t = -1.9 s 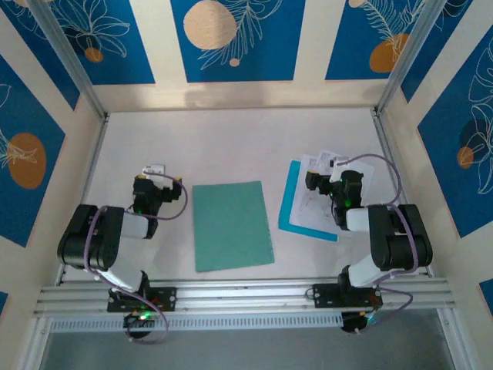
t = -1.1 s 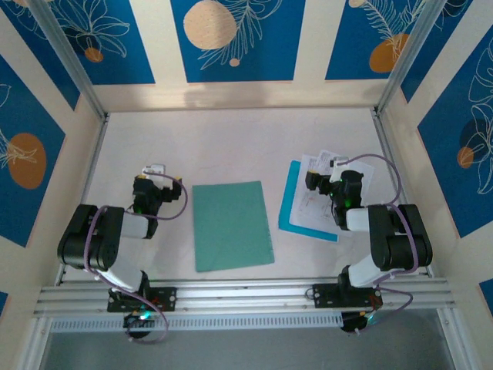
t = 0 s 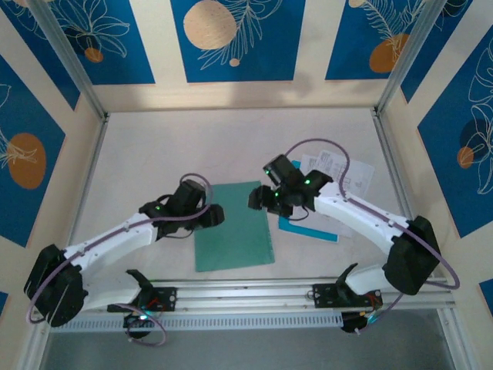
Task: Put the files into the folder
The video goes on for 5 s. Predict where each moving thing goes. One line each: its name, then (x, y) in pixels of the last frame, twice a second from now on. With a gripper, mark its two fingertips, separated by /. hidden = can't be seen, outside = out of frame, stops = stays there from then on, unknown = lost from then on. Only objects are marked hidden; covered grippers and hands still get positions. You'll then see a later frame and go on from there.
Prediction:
green folder: (230, 225) (230, 225) (230, 225) (229, 210) (228, 201) (228, 201) (228, 201) (229, 199) (230, 197) (232, 195) (234, 193)
robot's left gripper: (207, 218)/(221, 215) (200, 235)/(213, 231) (194, 237)/(209, 233) (193, 220)/(205, 217) (198, 208)/(214, 203) (203, 244)/(214, 231) (208, 242)/(215, 228) (214, 236)/(218, 225) (218, 233)/(221, 225) (227, 226)/(227, 226) (231, 223)/(231, 223)
robot's right gripper: (253, 204)/(270, 208) (252, 226)/(269, 231) (253, 227)/(268, 233) (251, 212)/(264, 219) (247, 206)/(261, 213) (248, 208)/(261, 215) (248, 209)/(261, 216) (247, 209)/(261, 215) (248, 208)/(261, 215) (248, 206)/(261, 214) (252, 198)/(263, 206)

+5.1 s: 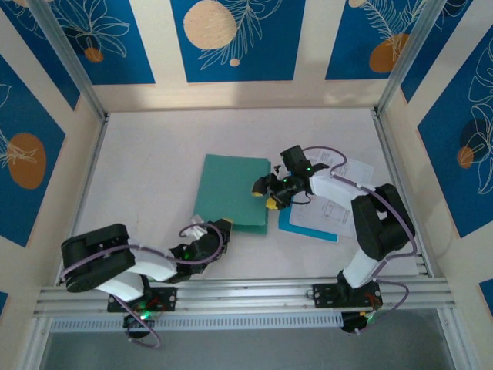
green folder: (234, 193) (238, 193) (240, 195) (239, 196) (237, 196) (234, 196) (233, 193) (232, 196) (234, 197) (231, 199) (229, 201)
robot's left gripper: (231, 221)/(231, 221) (233, 223)/(233, 223) (233, 223)/(233, 223) (233, 224)/(233, 224) (233, 224)/(233, 224) (227, 222)/(239, 212) (221, 211)/(240, 225) (227, 205)/(238, 215) (236, 206)/(236, 206) (228, 207)/(229, 207) (220, 208)/(220, 208)
robot's right gripper: (253, 194)/(264, 203) (259, 198)/(270, 208) (261, 198)/(272, 208) (265, 200)/(274, 210) (261, 200)/(264, 204) (257, 191)/(258, 191) (252, 181)/(252, 182) (251, 184)/(251, 184) (245, 175)/(259, 187) (272, 197)/(277, 203) (243, 211)/(244, 212)

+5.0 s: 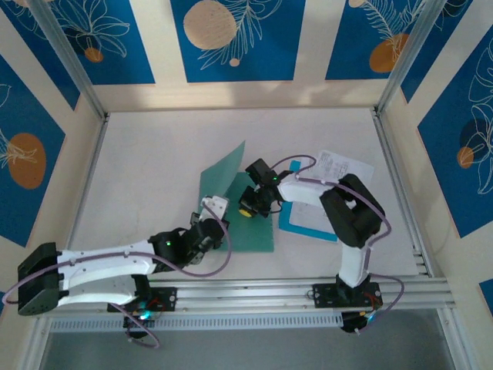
green folder: (229, 201) (214, 202) (204, 204) (198, 205) (201, 206) (206, 206) (211, 205) (214, 204) (214, 204) (216, 202) (210, 200)
robot's left gripper: (220, 208)/(220, 208) (180, 206)/(181, 206) (147, 234)/(157, 227) (155, 243)/(168, 233) (188, 204)/(198, 200) (193, 219)/(200, 217) (199, 216)/(207, 214) (206, 213)/(218, 209) (212, 210)/(228, 209) (219, 208)/(231, 209) (212, 206)/(223, 206)
robot's right gripper: (243, 211)/(244, 212) (243, 212)/(243, 213) (243, 212)/(244, 213) (243, 212)/(244, 213) (244, 211)/(245, 211) (248, 207)/(248, 207) (254, 208)/(255, 208) (300, 176)/(305, 182) (333, 204)/(335, 208) (324, 204)/(327, 208) (330, 207)/(332, 209)

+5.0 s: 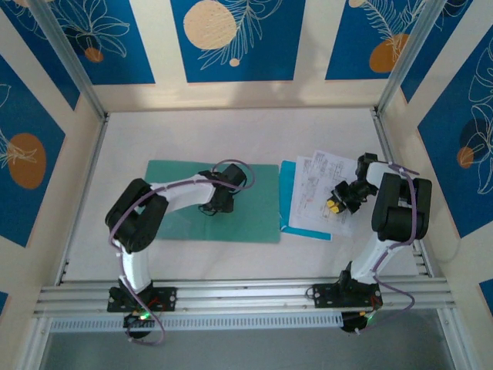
green folder: (210, 200) (201, 199) (207, 199) (214, 198) (218, 198) (220, 198) (227, 198) (240, 197) stops
white printed sheet: (333, 192) (333, 192) (326, 193) (320, 194) (317, 194) (317, 194) (313, 193) (307, 192) stops
white printed sheet: (320, 195) (320, 195) (314, 196) (308, 196) (306, 197) (306, 197) (302, 196) (297, 195) stops
robot's left gripper: (212, 206)/(223, 206) (204, 204)/(218, 205) (248, 199)/(257, 201) (258, 199)/(264, 200) (267, 197)/(276, 199) (215, 198)/(229, 197) (219, 200)/(232, 200) (236, 200)/(251, 200) (277, 180)/(289, 182) (276, 190)/(288, 192) (277, 194)/(289, 197)
robot's right gripper: (330, 207)/(331, 209) (330, 208)/(332, 210) (330, 208)/(331, 210) (319, 209)/(321, 211) (315, 207)/(318, 211) (339, 192)/(346, 203) (321, 202)/(329, 210) (319, 202)/(327, 210) (322, 190)/(331, 198) (320, 198)/(327, 204) (320, 200)/(327, 205)

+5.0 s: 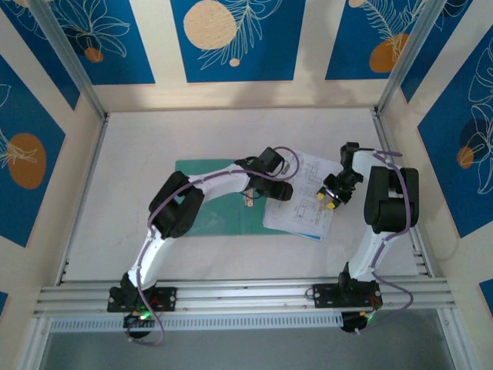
white printed sheet: (307, 192) (307, 192) (304, 190) (279, 188) (240, 197) (230, 200) stops
robot's left gripper: (277, 194)/(289, 197) (279, 196)/(288, 198) (283, 198)/(283, 198) (262, 191)/(262, 191) (212, 208)/(212, 208) (205, 210)/(205, 210) (205, 211)/(205, 211) (205, 212)/(205, 212) (206, 214)/(206, 214) (206, 215)/(206, 215) (195, 210)/(207, 209)
robot's right gripper: (320, 200)/(327, 205) (320, 200)/(327, 205) (316, 196)/(326, 205) (308, 175)/(324, 185) (280, 187)/(294, 195) (252, 185)/(264, 191) (245, 186)/(257, 191) (241, 189)/(253, 194) (234, 194)/(245, 200) (232, 212)/(240, 214) (247, 208)/(248, 208)

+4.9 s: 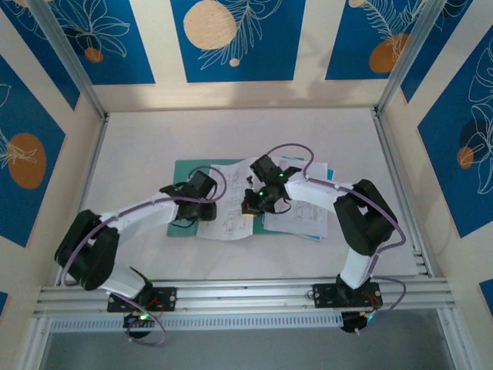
white printed sheet: (229, 200) (239, 191) (250, 182) (251, 180) (248, 184) (234, 189) (220, 192) (209, 193) (211, 190) (206, 191) (203, 193)
robot's left gripper: (199, 212)/(210, 212) (174, 220)/(177, 218) (171, 228)/(171, 228) (170, 226)/(170, 226) (164, 229)/(164, 229) (166, 232)/(166, 232) stops
robot's right gripper: (244, 213)/(245, 213) (252, 187)/(253, 187) (260, 189)/(260, 189) (255, 198)/(256, 198) (255, 197)/(255, 197) (245, 201)/(246, 201) (230, 203)/(231, 203) (221, 207)/(221, 207) (225, 203)/(226, 203) (222, 205)/(223, 205) (219, 208)/(220, 208)

